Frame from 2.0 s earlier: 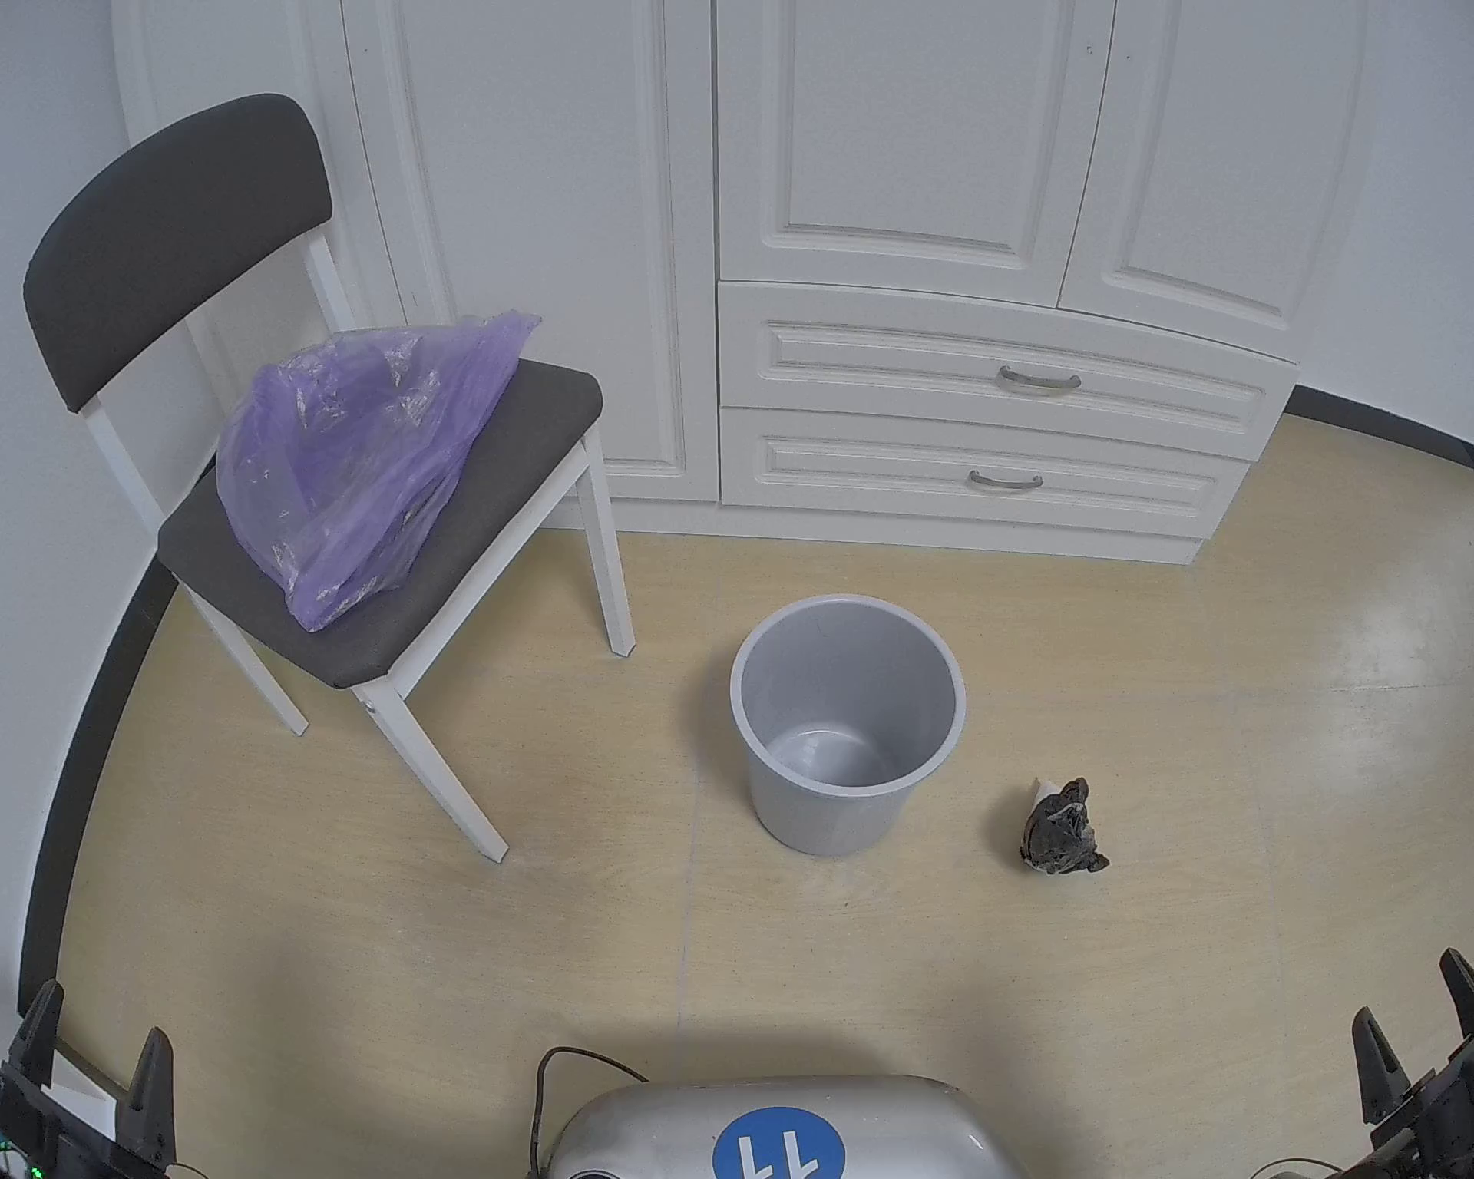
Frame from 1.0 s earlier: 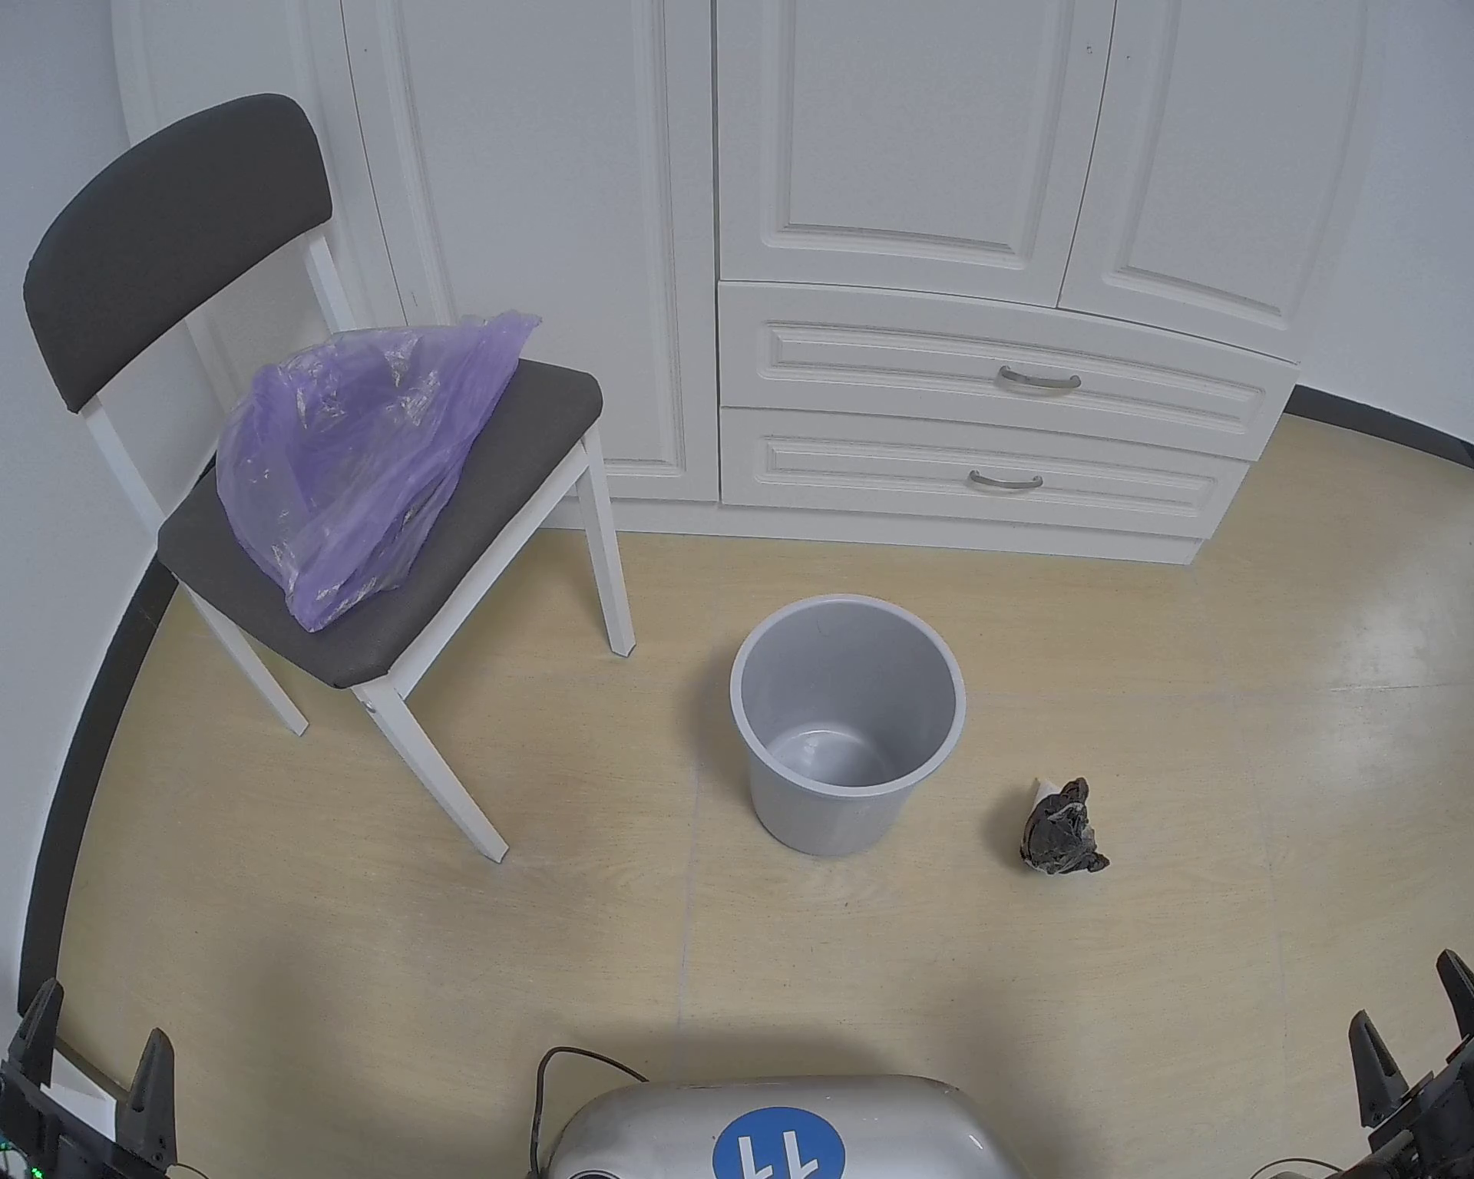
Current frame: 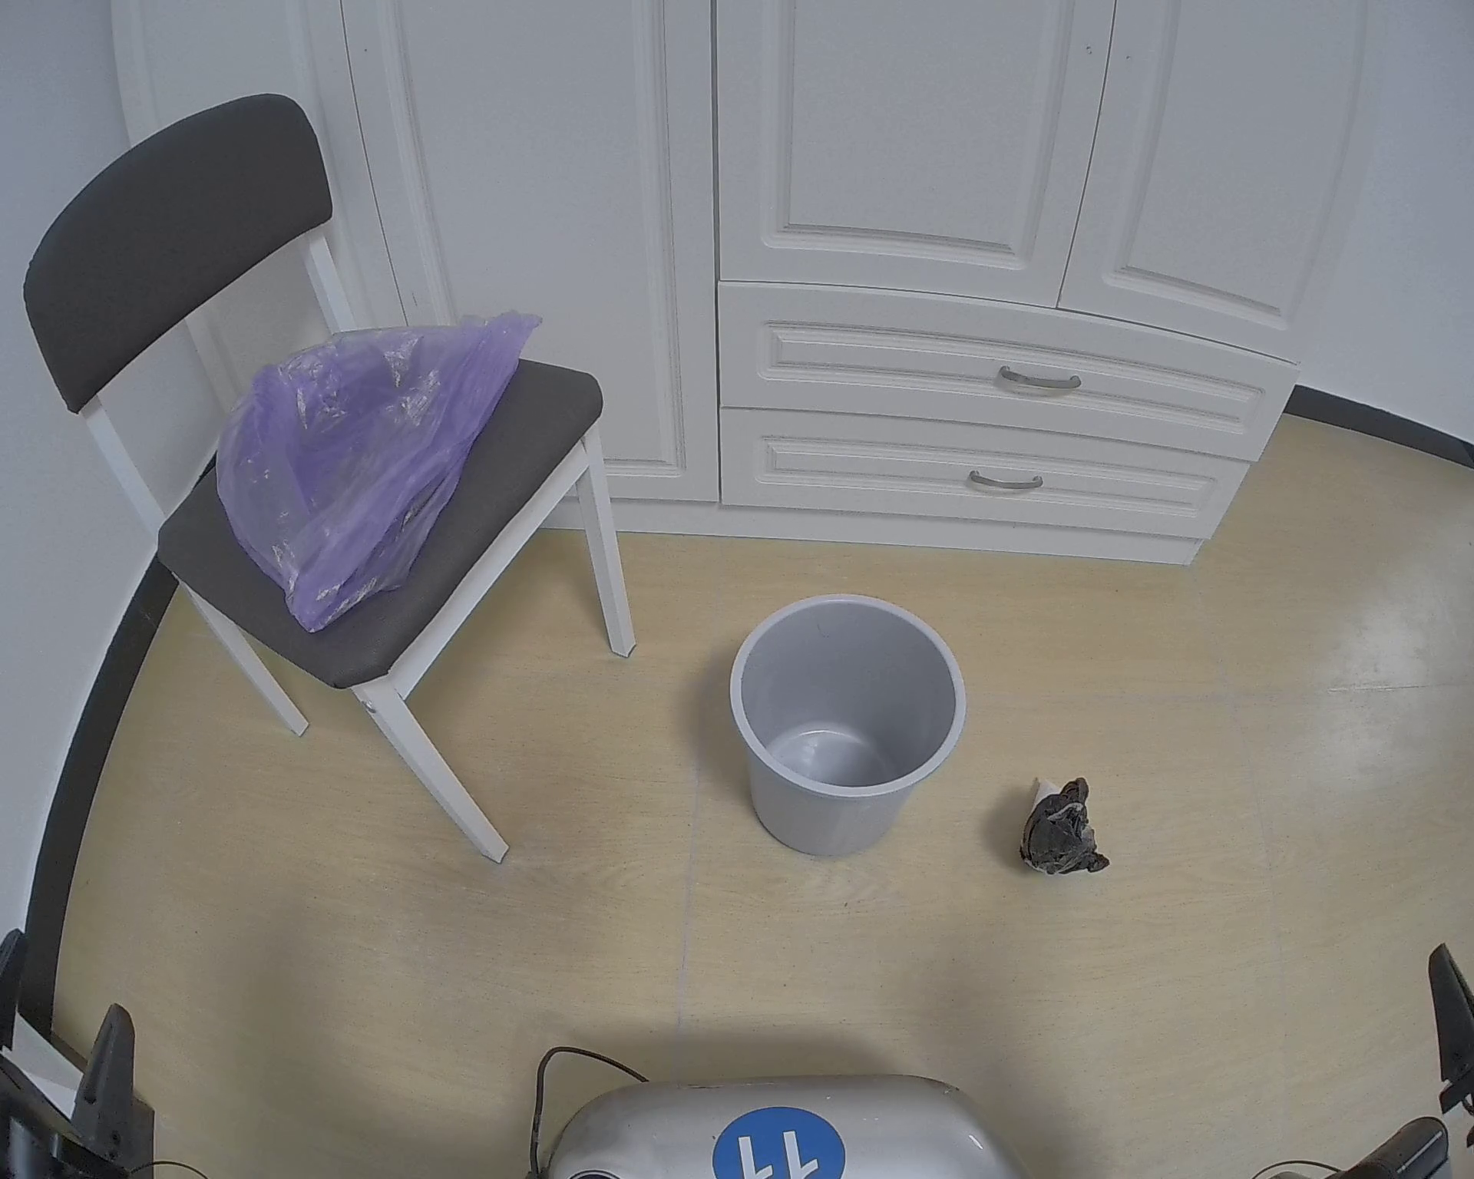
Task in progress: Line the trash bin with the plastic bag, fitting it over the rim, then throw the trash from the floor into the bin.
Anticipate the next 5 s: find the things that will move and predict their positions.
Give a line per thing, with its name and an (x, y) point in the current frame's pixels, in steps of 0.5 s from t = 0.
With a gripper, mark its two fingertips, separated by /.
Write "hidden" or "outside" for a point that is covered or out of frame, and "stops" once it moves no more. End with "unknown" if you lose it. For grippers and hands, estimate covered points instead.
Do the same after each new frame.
robot's left gripper: (22, 936)/(117, 1006) (44, 774)/(146, 826) (170, 609)/(283, 644) (266, 513)/(372, 557) (276, 510)/(376, 554) (241, 512)/(339, 557) (226, 478)/(324, 524) (225, 526)/(317, 584) (201, 504)/(294, 556) (202, 511)/(293, 563) (231, 517)/(277, 543)
robot's right gripper: (1438, 950)/outside (1437, 822)/outside (1367, 706)/(1437, 678) (1317, 683)/(1396, 663) stops

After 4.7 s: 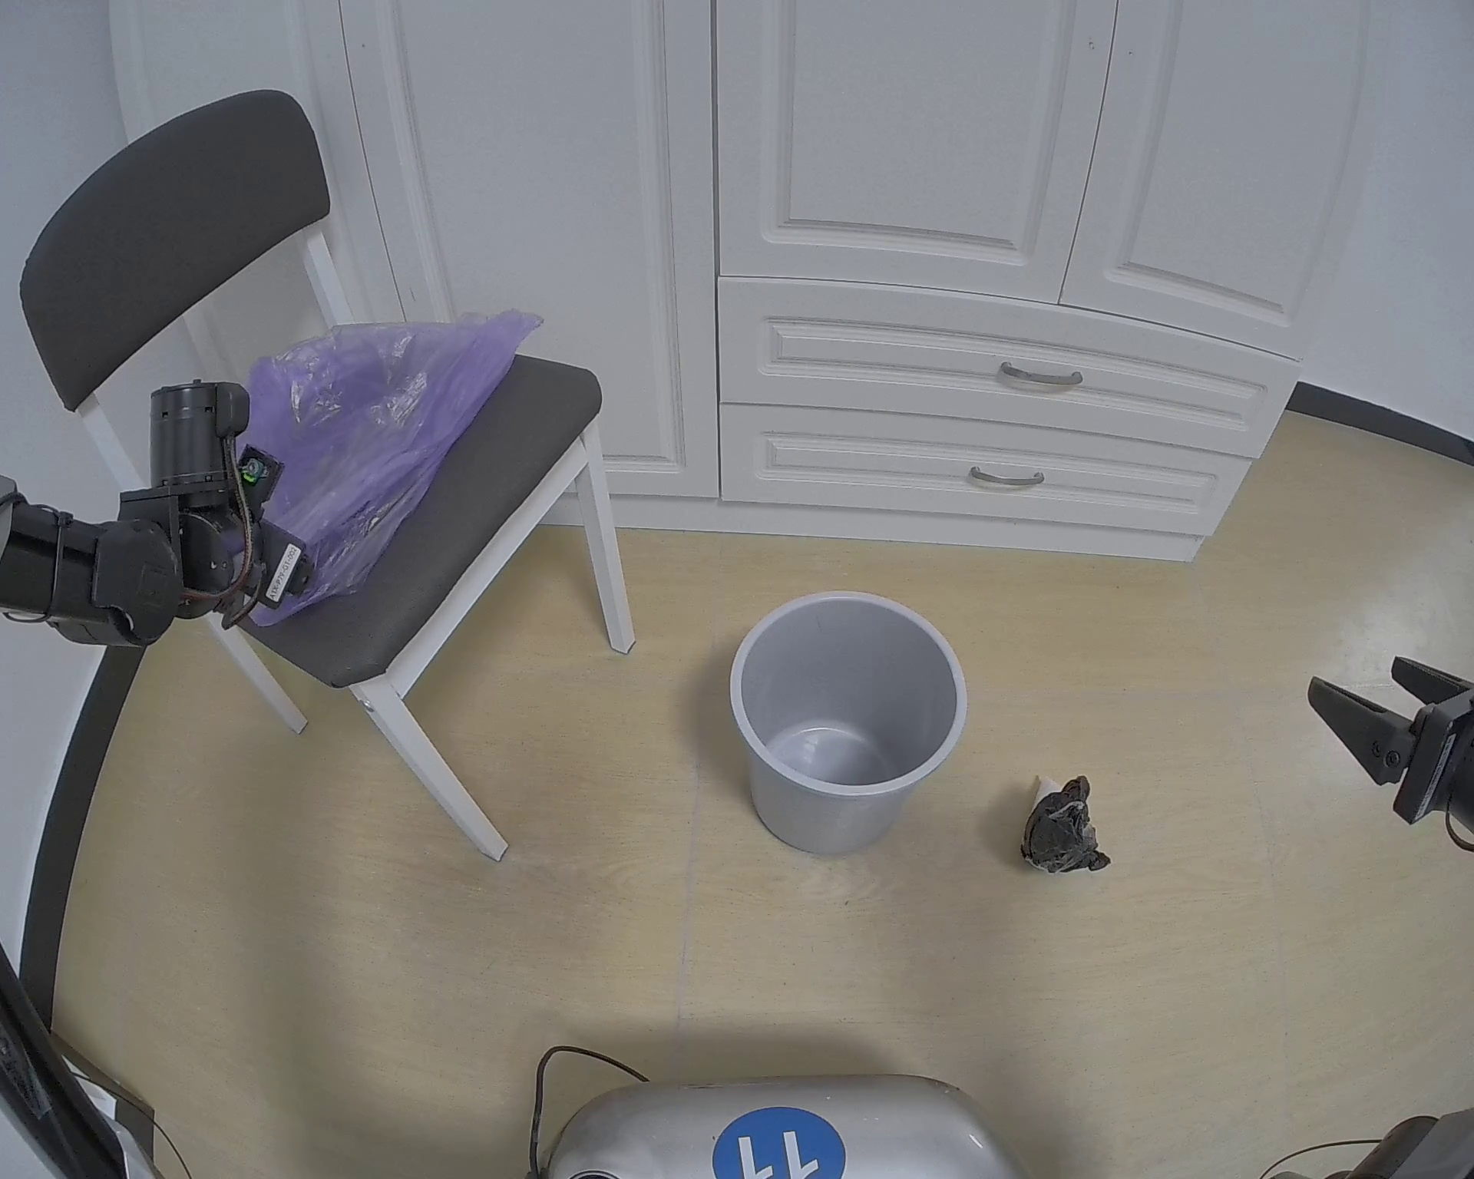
purple plastic bag: (352, 451) (371, 462) (390, 473) (417, 499) (456, 548) (530, 661) (608, 774) (622, 824) (576, 785) (565, 814) (566, 833)
robot's left gripper: (205, 506)/(295, 558) (253, 530)/(258, 532) (280, 542)/(286, 544) (350, 508)/(357, 509) (351, 504)/(359, 506) (370, 510)/(379, 514) (391, 519)/(400, 525) (399, 554)/(406, 563) (320, 463)/(320, 472) (302, 522)/(300, 537) (259, 544)/(253, 561)
robot's right gripper: (1318, 687)/(1396, 667) (1320, 692)/(1398, 671) (1314, 704)/(1393, 678) (1327, 665)/(1410, 647) (1172, 622)/(1280, 629) (1050, 734)/(1166, 724) (989, 812)/(1109, 791) (987, 857)/(1107, 830) (979, 834)/(1092, 812) (982, 850)/(1079, 826) (999, 844)/(1091, 820)

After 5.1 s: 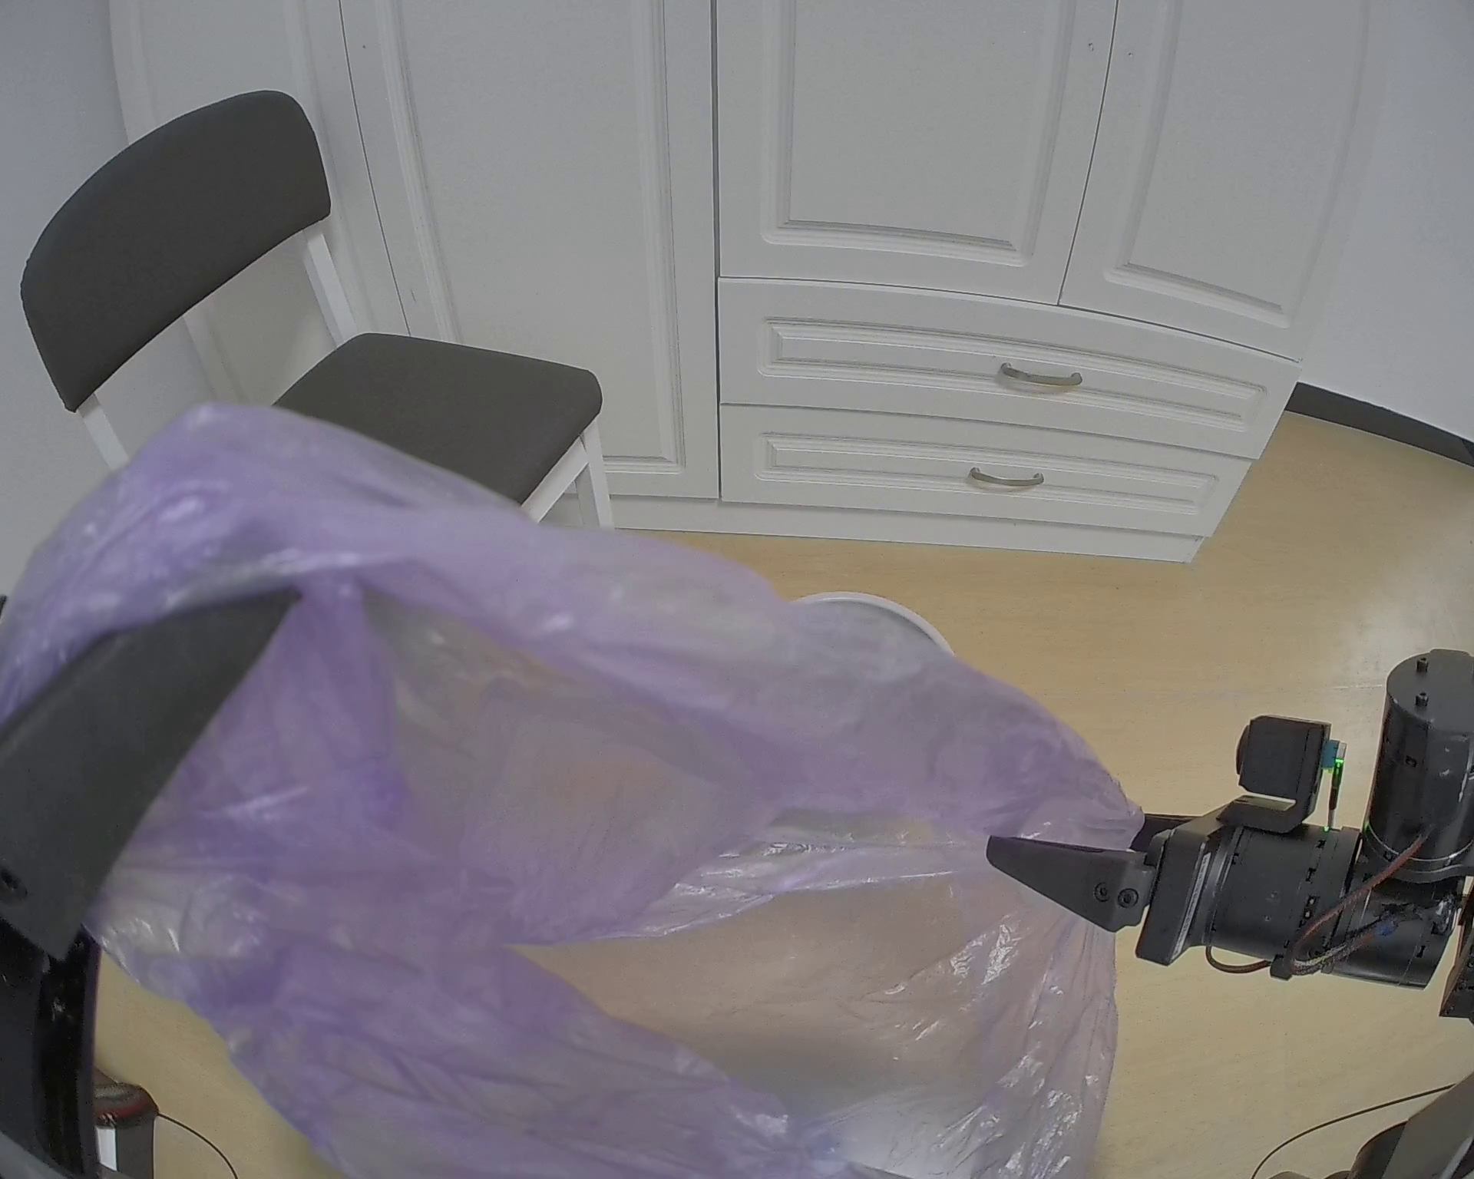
purple plastic bag: (567, 836) (537, 843) (525, 843) (529, 854) (567, 868) (762, 870) (900, 707) (850, 629) (860, 633) (871, 638) (879, 628)
robot's left gripper: (256, 542)/(250, 559) (259, 551)/(252, 569) (251, 546)/(244, 563) (261, 564)/(255, 583) (274, 586)/(269, 606) (512, 646)/(520, 654) (614, 606)/(622, 608) (623, 526)/(629, 527) (637, 529)/(643, 530) (616, 534)/(622, 534) (598, 532)/(604, 532)
robot's right gripper: (999, 847)/(1092, 822) (988, 893)/(1080, 856) (968, 923)/(1060, 880) (927, 892)/(1023, 858) (984, 863)/(992, 860) (1043, 728)/(1048, 727) (1074, 561)/(1080, 562) (1030, 548)/(1035, 549) (1091, 572)/(1097, 573) (1119, 596)/(1124, 596) (1162, 600)/(1167, 600)

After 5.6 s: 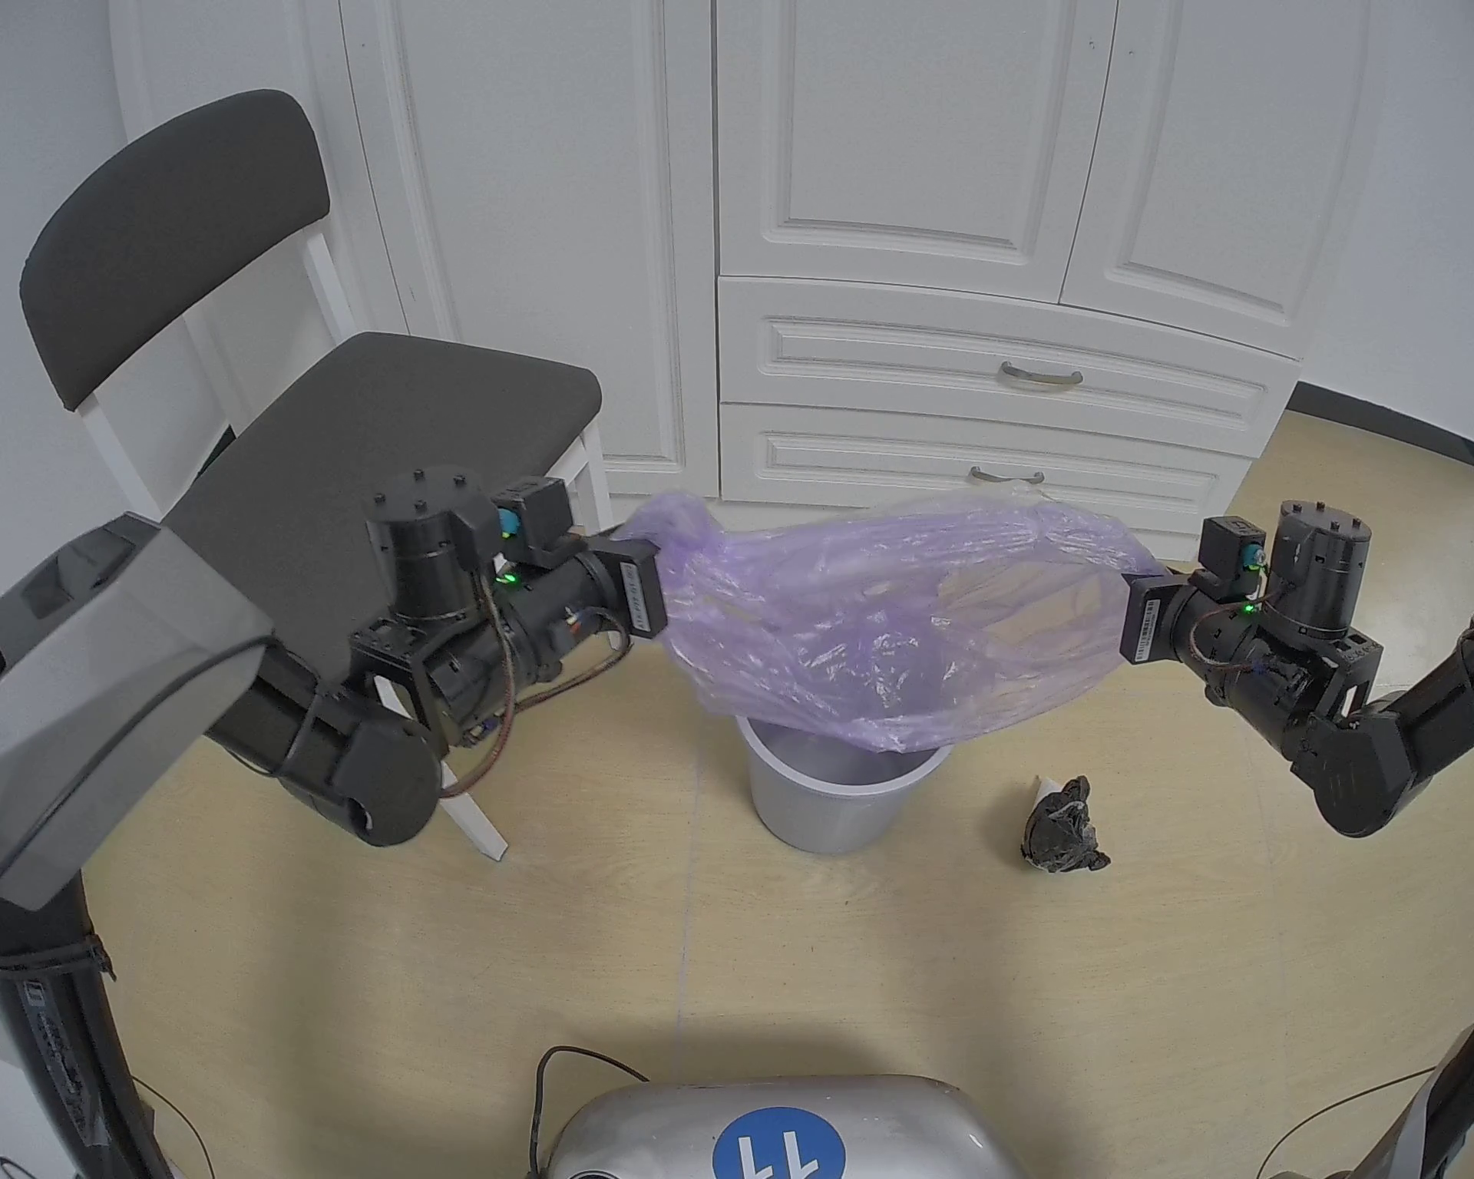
purple plastic bag: (889, 617) (908, 607) (892, 626) (885, 646) (877, 666) (883, 668) (889, 670) (894, 674) (895, 680) (896, 686) (898, 702)
robot's left gripper: (663, 520)/(669, 521) (776, 554)/(783, 555) (827, 613)/(834, 615) (828, 590)/(835, 590) (827, 606)/(833, 606) (829, 634)/(835, 634) (848, 658)/(853, 657) (864, 638)/(869, 637) (862, 662)/(867, 661) (828, 652)/(833, 651) (763, 650)/(768, 650)
robot's right gripper: (1128, 567)/(1133, 566) (1049, 532)/(1054, 531) (965, 544)/(971, 543) (958, 577)/(964, 577) (942, 605)/(946, 606) (942, 635)/(946, 636) (981, 627)/(985, 629) (1002, 611)/(1005, 613) (998, 610)/(1002, 611) (1003, 644)/(1007, 645) (1049, 696)/(1053, 696)

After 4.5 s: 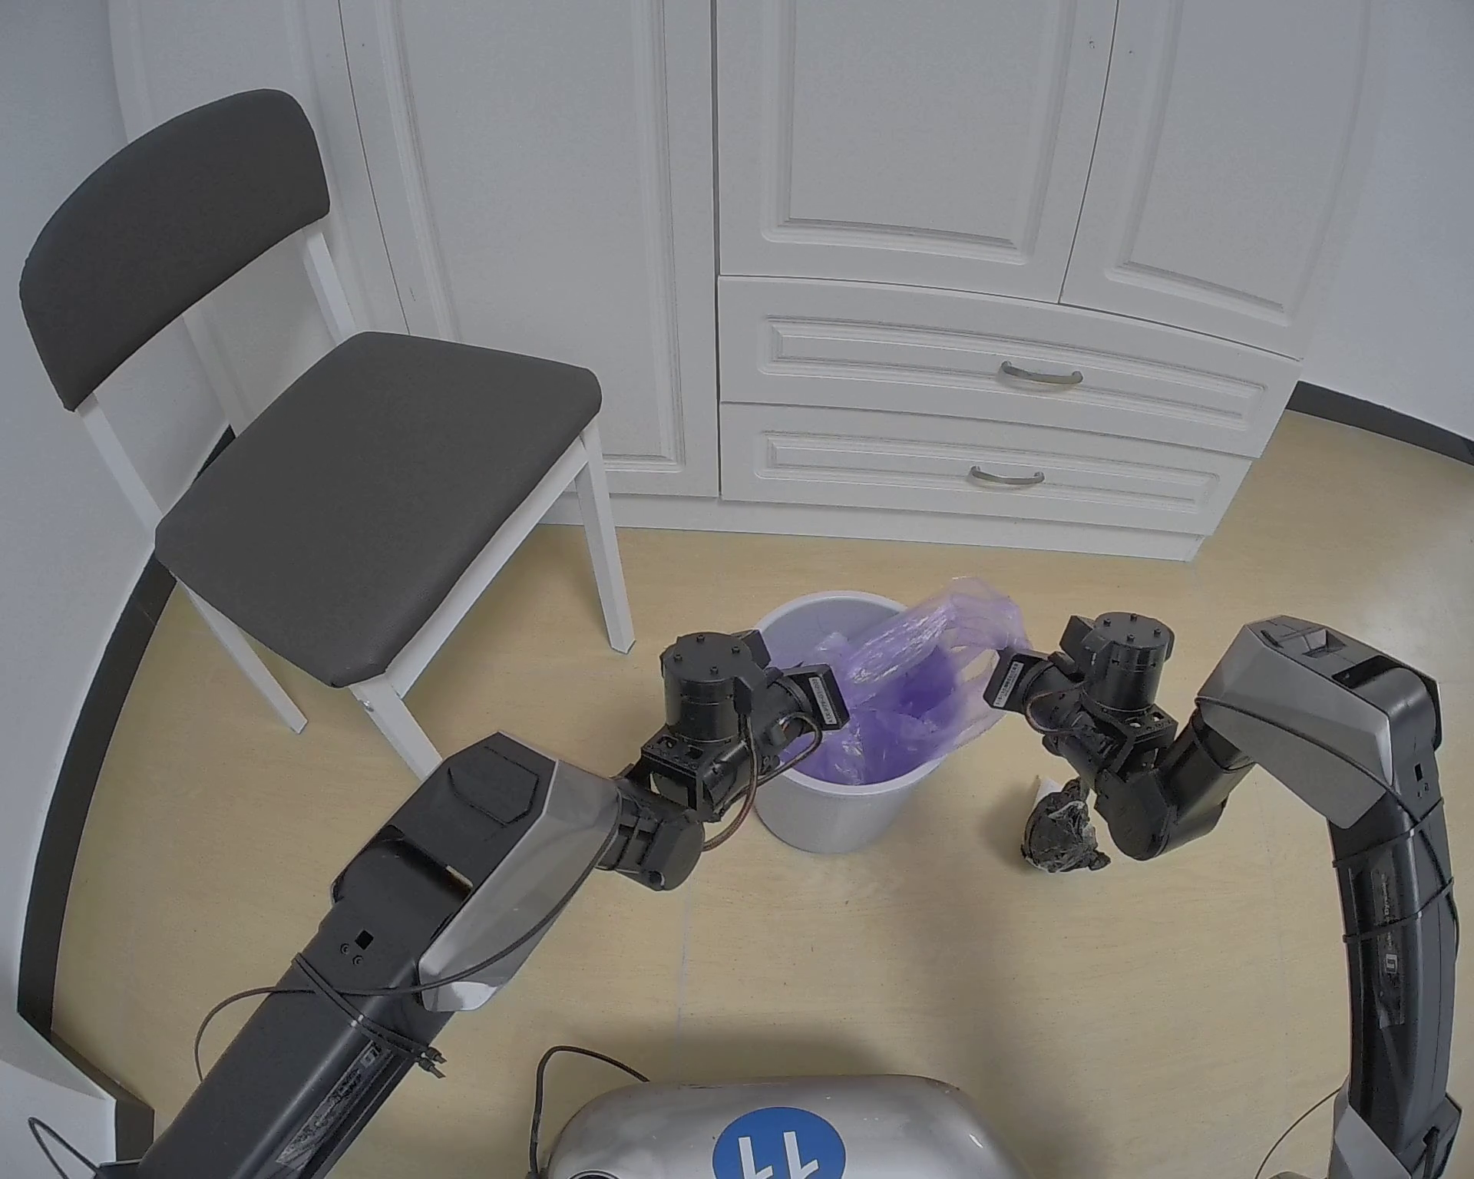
purple plastic bag: (896, 686) (898, 702) (880, 714) (877, 714) (874, 714) (871, 714) (874, 727) (877, 730) (877, 735) (871, 739) (860, 734)
robot's left gripper: (828, 652)/(833, 651) (763, 650)/(768, 650) (698, 662)/(703, 662) (668, 651)/(673, 651) (649, 637)/(654, 637) (635, 632)/(640, 632) (630, 670)/(635, 671) (626, 669)/(630, 670) (619, 686)/(623, 687) (636, 713)/(640, 714) (639, 687)/(644, 688)
robot's right gripper: (1003, 644)/(1007, 645) (1049, 696)/(1053, 696) (1070, 727)/(1075, 726) (1087, 744)/(1091, 743) (1102, 745)/(1106, 744) (1110, 744)/(1113, 744) (1117, 780)/(1121, 778) (1120, 780)/(1124, 779) (1130, 783)/(1134, 781) (1110, 803)/(1114, 801) (1038, 748)/(1043, 748)

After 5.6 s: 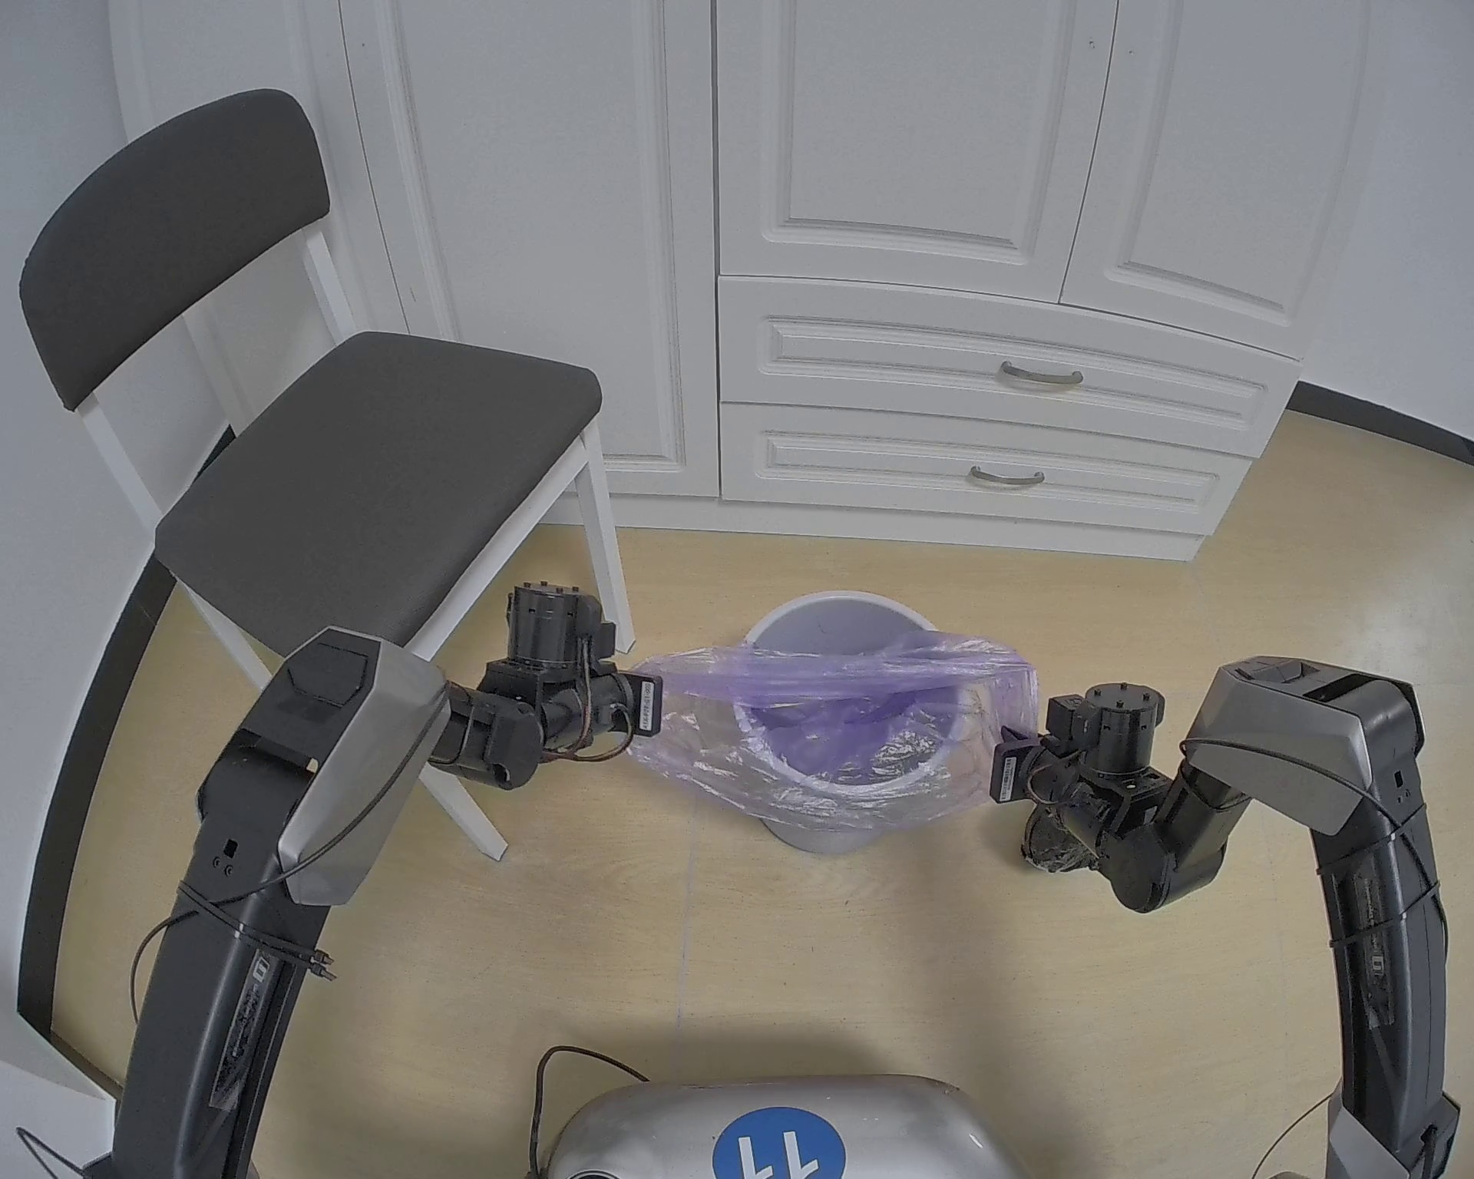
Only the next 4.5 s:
robot's left gripper: (644, 682)/(648, 683) (656, 680)/(661, 680) (655, 674)/(660, 675) (639, 696)/(643, 697) (640, 695)/(644, 695) (677, 646)/(682, 646) (687, 627)/(692, 627) (642, 645)/(727, 651) (633, 657)/(723, 677) (630, 650)/(719, 682)
robot's right gripper: (1008, 732)/(1013, 732) (996, 748)/(1079, 728) (1037, 714)/(1117, 697) (1085, 695)/(1159, 684) (1106, 664)/(1180, 654) (1013, 692)/(1102, 672) (923, 711)/(1019, 680) (888, 719)/(984, 690) (897, 718)/(993, 689) (886, 756)/(979, 729)

